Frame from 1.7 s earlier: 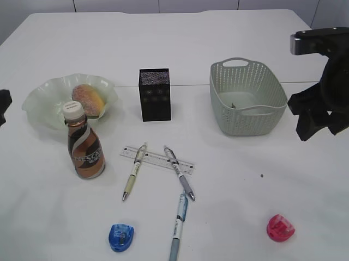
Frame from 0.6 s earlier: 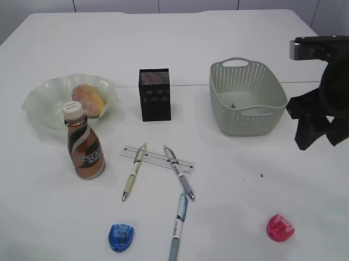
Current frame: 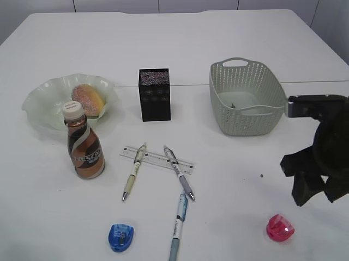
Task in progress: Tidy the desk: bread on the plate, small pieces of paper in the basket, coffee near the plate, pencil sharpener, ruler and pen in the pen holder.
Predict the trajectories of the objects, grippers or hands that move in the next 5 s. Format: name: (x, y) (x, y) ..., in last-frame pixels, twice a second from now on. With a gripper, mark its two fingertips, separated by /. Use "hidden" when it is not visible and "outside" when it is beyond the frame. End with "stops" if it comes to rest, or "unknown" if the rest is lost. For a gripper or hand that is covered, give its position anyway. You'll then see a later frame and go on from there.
pink pencil sharpener: (280, 228) (280, 228) (280, 228) (280, 228) (280, 228) (280, 228) (278, 223) (245, 165) (215, 116) (185, 67) (171, 65)
robot's right gripper: (299, 200)/(325, 197) (278, 219)/(299, 207) (272, 230)/(293, 213) (270, 240)/(290, 222) (268, 241)/(287, 224) (268, 243)/(287, 227) (270, 238)/(284, 226) (224, 159)/(239, 150) (200, 69)/(215, 68) (176, 60)/(188, 63) (159, 58)/(169, 63)

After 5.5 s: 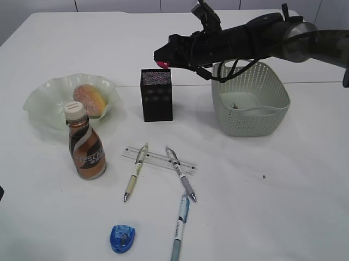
robot's left gripper: outside outside outside outside outside outside outside outside/(1, 192) outside/(2, 188) outside/(3, 186) outside/(3, 184)
robot's right gripper: (157, 56)/(166, 61) (157, 58)/(167, 63) (156, 57)/(166, 63) (155, 58)/(165, 65) (172, 61)/(186, 64) (169, 90)/(188, 89) (120, 197)/(148, 189) (111, 223)/(140, 223) (97, 217)/(125, 219) (103, 233)/(130, 236) (105, 238)/(131, 240)

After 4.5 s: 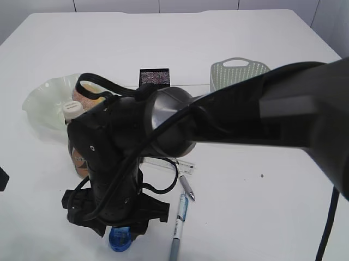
blue pencil sharpener: (121, 237) (121, 237) (119, 238) (120, 223) (131, 193) (158, 140) (180, 92) (179, 71) (177, 52) (164, 56) (157, 66)
robot's left gripper: outside/(3, 186) outside/(3, 184) outside/(3, 182) outside/(2, 182) outside/(2, 182) outside/(1, 183) outside/(1, 184) outside/(4, 181) outside/(8, 172) stops
robot's right gripper: (103, 233)/(130, 236) (105, 238)/(131, 240) (105, 240)/(129, 243) (108, 243)/(129, 242) (110, 201)/(131, 197) (150, 146)/(168, 146) (173, 80)/(184, 86) (175, 55)/(181, 66) (171, 43)/(177, 53) (157, 47)/(164, 56) (148, 61)/(156, 71)

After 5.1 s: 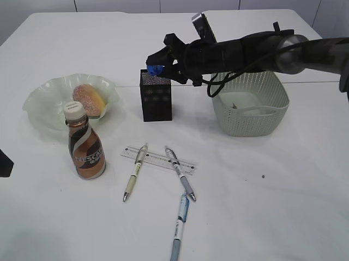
robot's left gripper: outside/(8, 171) outside/(8, 171) outside/(8, 171) outside/(8, 171) outside/(7, 175) outside/(7, 175) outside/(9, 168) outside/(10, 166) outside/(10, 165) stops
robot's right gripper: (148, 61)/(156, 71) (147, 56)/(157, 69) (157, 61)/(172, 71) (189, 68)/(208, 72) (163, 107)/(184, 102) (144, 143)/(154, 127) (142, 157)/(151, 140) (143, 156)/(154, 141) (146, 166)/(157, 150) (149, 168)/(160, 152) (151, 165)/(160, 150)

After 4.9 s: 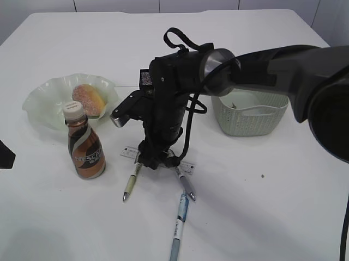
clear plastic ruler: (157, 160) (157, 160) (158, 159) (159, 159) (177, 147) (200, 133) (222, 119) (209, 79) (186, 57) (168, 45) (157, 39)
robot's left gripper: outside/(10, 163) outside/(10, 163) outside/(10, 163) outside/(10, 163) outside/(10, 163) outside/(9, 169) outside/(13, 168) outside/(10, 182) outside/(10, 186) stops
robot's right gripper: (150, 165)/(160, 150) (150, 164)/(159, 149) (150, 167)/(159, 152) (152, 164)/(158, 155) (151, 159)/(158, 150) (178, 142)/(187, 134) (211, 120)/(221, 114) (209, 76)/(219, 72) (181, 64)/(190, 61) (159, 38)/(168, 35) (150, 43)/(158, 39)

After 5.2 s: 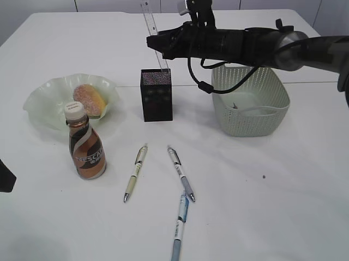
clear plastic ruler: (155, 39) (155, 47) (155, 51) (153, 78) (151, 87) stops
robot's right gripper: (150, 40)/(157, 37) (149, 47)/(157, 43) (150, 52)/(157, 48) (148, 52)/(156, 48) (149, 53)/(157, 51) (170, 70)/(180, 71) (186, 85)/(200, 85) (158, 119)/(175, 117) (160, 148)/(176, 144) (164, 156)/(179, 152) (166, 162)/(180, 159)

